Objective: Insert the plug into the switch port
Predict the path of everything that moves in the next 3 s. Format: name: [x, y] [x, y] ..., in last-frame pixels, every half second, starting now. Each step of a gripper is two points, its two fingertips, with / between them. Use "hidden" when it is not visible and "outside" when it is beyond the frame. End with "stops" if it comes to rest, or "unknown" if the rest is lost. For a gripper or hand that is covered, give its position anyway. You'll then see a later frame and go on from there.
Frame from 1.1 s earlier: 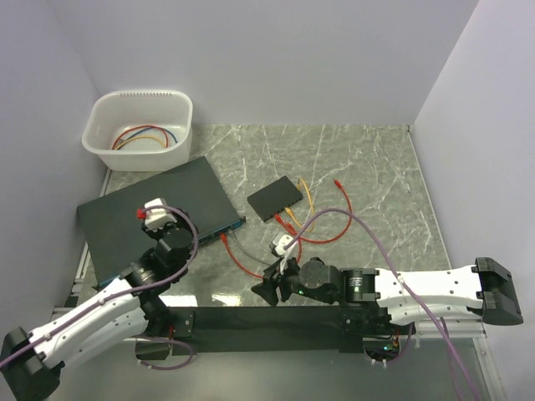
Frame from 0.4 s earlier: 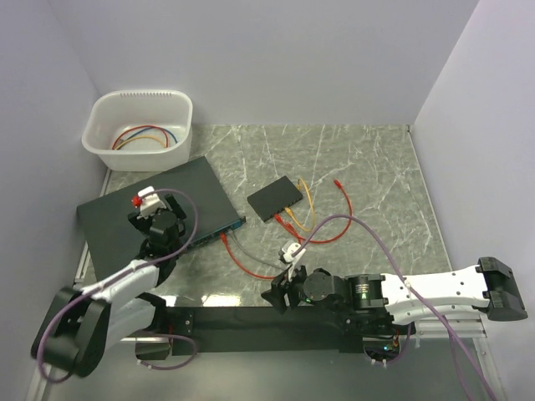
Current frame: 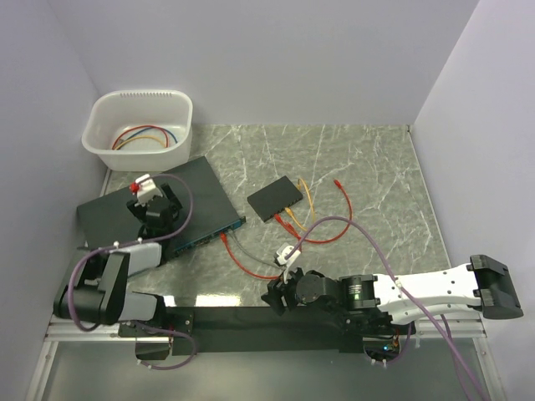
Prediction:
robot's left gripper: [145, 203]/[166, 193] [149, 193]/[175, 187] stops
robot's right gripper: [261, 297]/[274, 282] [259, 297]/[272, 282] [269, 258]/[295, 243] [357, 192]/[383, 205] [380, 196]/[402, 213] [357, 191]/[382, 197] [350, 190]/[376, 193]

